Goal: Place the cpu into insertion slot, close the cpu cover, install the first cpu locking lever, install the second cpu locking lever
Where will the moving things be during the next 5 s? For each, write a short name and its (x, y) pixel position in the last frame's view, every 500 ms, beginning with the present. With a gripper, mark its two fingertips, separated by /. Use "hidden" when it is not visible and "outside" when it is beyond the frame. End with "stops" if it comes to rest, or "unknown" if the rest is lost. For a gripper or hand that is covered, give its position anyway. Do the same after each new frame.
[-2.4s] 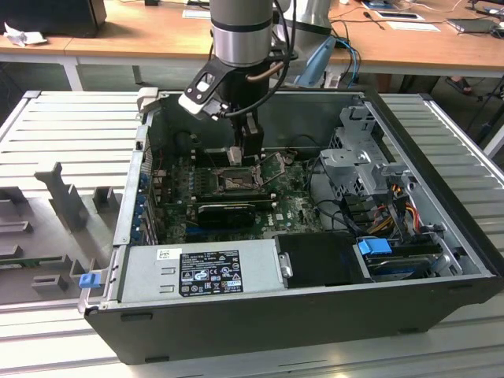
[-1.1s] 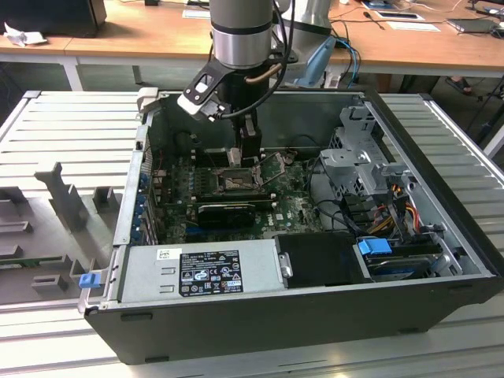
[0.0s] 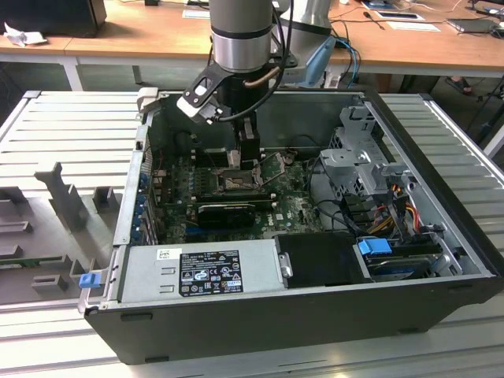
square silver CPU: (239, 159) (239, 162) (238, 165) (238, 167) (237, 169) (236, 171) (236, 173) stops
gripper: (246, 169)/(243, 153) (246, 173)/(242, 156) (245, 177)/(242, 160) (245, 179)/(242, 163) (243, 180)/(240, 164) (241, 182)/(239, 166) (239, 185)/(237, 169) stops

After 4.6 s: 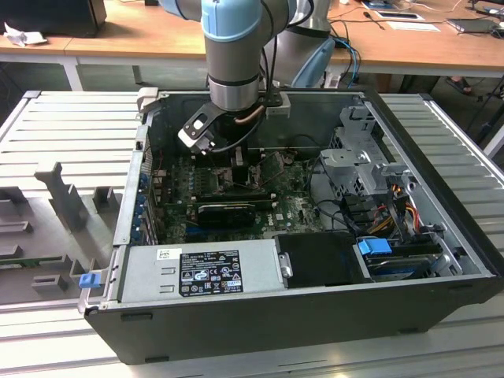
gripper: (239, 188)/(238, 173) (240, 188)/(238, 173) (240, 188)/(238, 173) (240, 189)/(238, 173) (240, 189)/(238, 174) (240, 189)/(238, 174) (240, 190)/(238, 172) (240, 189)/(238, 171) (240, 185)/(239, 174) (240, 178)/(240, 178) (240, 177)/(240, 177)

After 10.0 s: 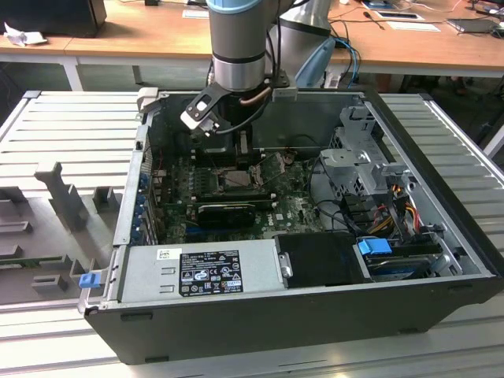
gripper: (243, 170)/(243, 170) (243, 169)/(243, 169) (244, 168)/(244, 168) (246, 166)/(246, 166) (247, 164)/(247, 164) (251, 163)/(251, 163) (251, 160)/(251, 160) (253, 158)/(253, 158) (261, 157)/(261, 157) (269, 157)/(269, 157) (274, 157)/(274, 156)

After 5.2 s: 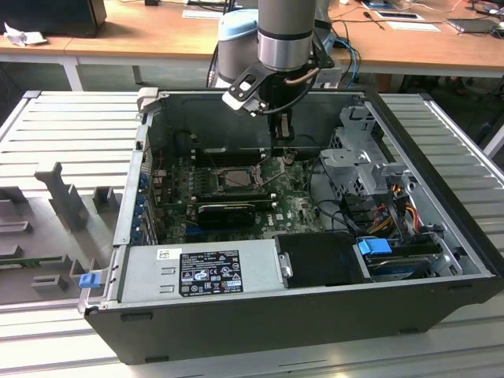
gripper: (277, 157)/(277, 156) (282, 157)/(282, 156) (289, 156)/(288, 156) (292, 156)/(292, 156) (296, 156)/(296, 156) (300, 156)/(300, 156) (301, 157)/(301, 157) (300, 162)/(300, 161) (296, 165)/(296, 165) (289, 165)/(289, 165) (285, 165)/(285, 165)

